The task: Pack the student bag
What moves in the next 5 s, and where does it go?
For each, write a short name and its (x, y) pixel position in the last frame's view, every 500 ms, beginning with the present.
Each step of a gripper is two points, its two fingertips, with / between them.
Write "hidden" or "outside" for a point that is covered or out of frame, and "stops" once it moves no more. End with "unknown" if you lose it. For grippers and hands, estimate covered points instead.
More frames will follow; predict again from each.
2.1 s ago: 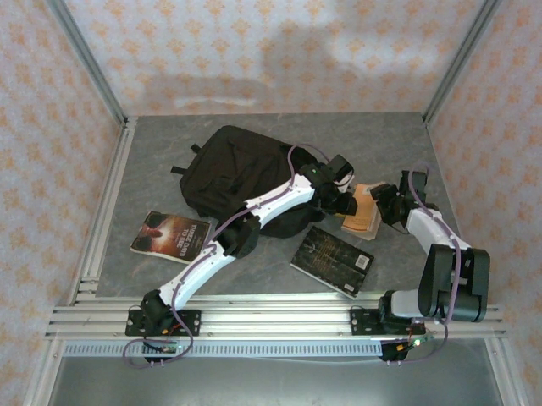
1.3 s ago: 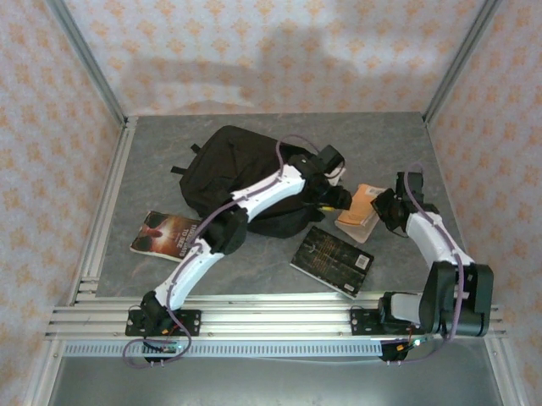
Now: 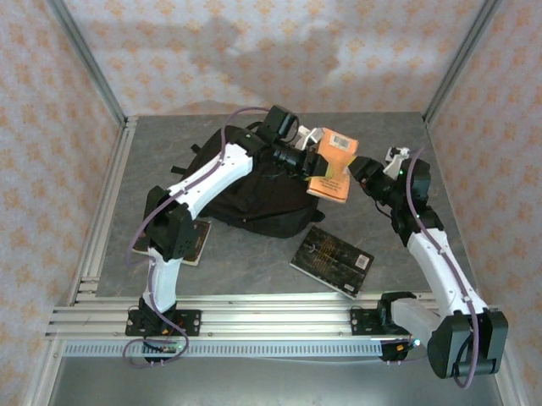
orange paperback book: (333, 166) (325, 150) (325, 145) (325, 150) (323, 156) (336, 163) (358, 172) (366, 190) (358, 190) (350, 190) (340, 182)
robot's left gripper: (327, 176)/(330, 175) (322, 158)/(325, 155) (331, 152)/(333, 149) (320, 156)/(329, 146) (304, 139)/(306, 136) (305, 144)/(307, 141) (297, 151)/(309, 144) (264, 175)/(281, 179) (247, 166)/(263, 173) (259, 174)/(259, 174) (257, 153)/(257, 153)
robot's right gripper: (349, 161)/(354, 168) (346, 155)/(348, 176) (348, 150)/(345, 161) (348, 158)/(348, 161) (345, 157)/(344, 167) (337, 152)/(334, 164) (359, 167)/(361, 172) (374, 190)/(378, 194) (366, 193)/(370, 197) (357, 191)/(361, 195) (348, 176)/(352, 179)

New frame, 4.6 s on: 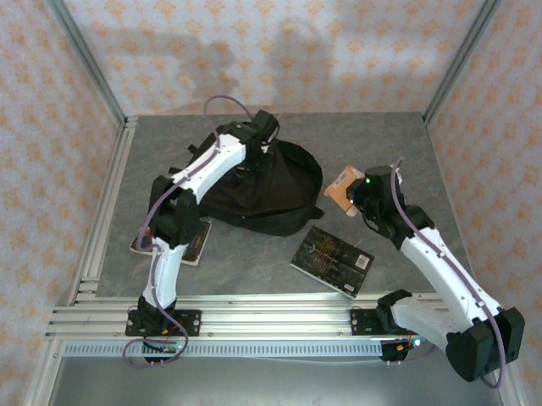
orange paperback book: (348, 190) (338, 179) (317, 165) (313, 166) (313, 165) (313, 175) (284, 182) hidden hidden hidden hidden
black backpack: (251, 181) (257, 183) (265, 189) (264, 188) (265, 188) (264, 188) (261, 184) (259, 183) (268, 184) (283, 194) (274, 189)
robot's left gripper: (258, 169)/(259, 169) (261, 155)/(262, 155) (271, 160)/(287, 161) (267, 147)/(285, 148) (284, 163)/(286, 163) (273, 149)/(273, 149) (270, 145)/(270, 145) (274, 138)/(275, 138) (267, 135)/(267, 135) (264, 141)/(264, 141) (267, 132)/(268, 132)
robot's right gripper: (354, 187)/(358, 191) (345, 176)/(349, 180) (318, 161)/(321, 165) (316, 163)/(318, 167) (315, 162)/(317, 166) (320, 172)/(323, 175) (288, 179)/(291, 182) (241, 184)/(248, 188) (242, 182)/(264, 189) (274, 179)/(298, 188) (291, 162)/(311, 173)

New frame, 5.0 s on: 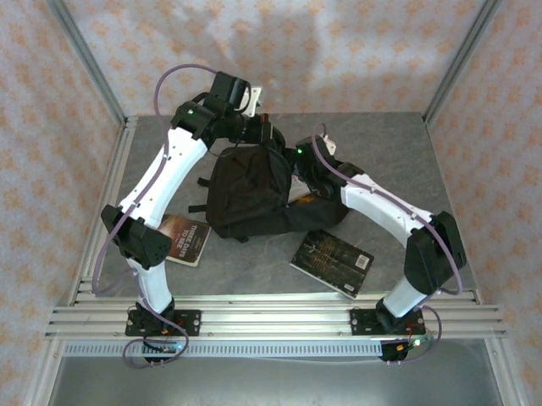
black paperback book: (332, 262) (332, 262) (332, 262) (332, 262) (332, 262) (332, 262) (330, 261) (320, 257) (310, 253) (302, 250) (302, 250)
black backpack: (274, 189) (263, 181) (263, 179) (264, 176) (265, 166) stops
robot's left gripper: (267, 132)/(268, 132) (270, 122)/(270, 122) (276, 117)/(276, 117) (291, 124)/(292, 124) (279, 132)/(279, 132) (267, 152)/(274, 151) (268, 178)/(287, 184) (249, 196)/(280, 200) (255, 223)/(282, 229) (258, 237)/(276, 242) (271, 234)/(288, 240)
robot's right gripper: (291, 162)/(311, 172) (296, 149)/(306, 155) (319, 156)/(321, 156) (268, 205)/(276, 206) (227, 189)/(240, 191) (295, 200)/(298, 200) (363, 241)/(368, 243) (367, 254)/(372, 257) (331, 225)/(337, 228) (336, 235)/(350, 244) (332, 258)/(345, 268)

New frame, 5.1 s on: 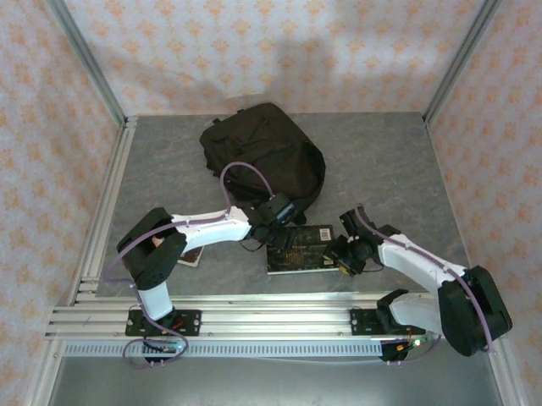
black paperback book: (302, 250) (300, 249) (300, 249) (306, 235) (312, 222) (307, 225) (302, 229) (298, 216) (295, 192) (291, 173) (288, 170)
robot's left gripper: (271, 235)/(288, 241) (272, 237)/(286, 241) (272, 236)/(287, 241) (266, 199)/(291, 209) (261, 192)/(284, 214) (281, 204)/(290, 229) (297, 215)/(301, 234) (300, 222)/(301, 226) (290, 185)/(293, 187) (279, 168)/(282, 166) (276, 165)/(279, 163)
robot's right gripper: (328, 257)/(340, 266) (326, 251)/(336, 260) (332, 254)/(332, 254) (339, 218)/(339, 218) (335, 219)/(335, 219) (333, 220)/(333, 220) (334, 221)/(334, 221) (331, 217)/(337, 207) (342, 194)/(365, 185) (323, 173)/(343, 189) (316, 172)/(316, 194)

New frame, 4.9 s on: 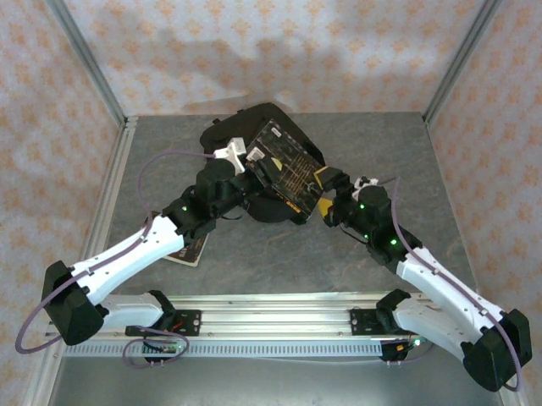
black paperback book: (287, 169) (293, 174) (301, 177) (299, 178) (297, 178) (330, 175) (376, 195) (384, 201) (379, 203) (372, 204) (366, 205)
robot's left gripper: (276, 165)/(278, 163) (277, 169)/(284, 162) (277, 166)/(278, 164) (274, 169)/(275, 166) (273, 169)/(274, 167) (273, 164)/(289, 160) (273, 177)/(290, 188) (277, 191)/(289, 201) (279, 191)/(279, 191) (261, 171)/(266, 173) (257, 143)/(274, 152)
robot's right gripper: (317, 174)/(319, 198) (325, 174)/(324, 177) (334, 179)/(334, 182) (334, 173)/(331, 186) (327, 180)/(324, 190) (348, 179)/(349, 182) (392, 195)/(396, 197) (390, 198)/(394, 200) (386, 200)/(390, 202) (378, 199)/(382, 201) (372, 199)/(376, 201)

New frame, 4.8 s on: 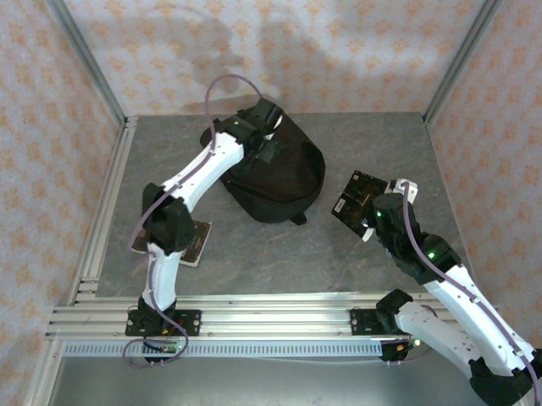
black paperback book: (367, 205) (365, 205) (360, 195) (355, 187) (347, 183) (339, 179) (339, 180) (337, 181) (322, 183) (303, 174) hidden
black backpack: (264, 162) (264, 162) (272, 170) (278, 176) (279, 177) stops
robot's left gripper: (251, 143)/(269, 152) (259, 153)/(264, 155) (265, 146)/(265, 146) (277, 147)/(277, 147) (275, 152)/(290, 153) (308, 167)/(328, 176) (319, 176)/(320, 177) (306, 158)/(306, 158) (289, 140)/(289, 140) (288, 137)/(288, 137) (292, 128)/(292, 128)
robot's right gripper: (373, 199)/(377, 201) (371, 199)/(375, 201) (364, 192)/(368, 194) (363, 179)/(367, 181) (348, 176)/(349, 179) (346, 175)/(347, 178) (347, 175)/(348, 178) (348, 177)/(349, 180) (337, 189)/(338, 193) (317, 171)/(318, 174) (289, 157)/(290, 160)

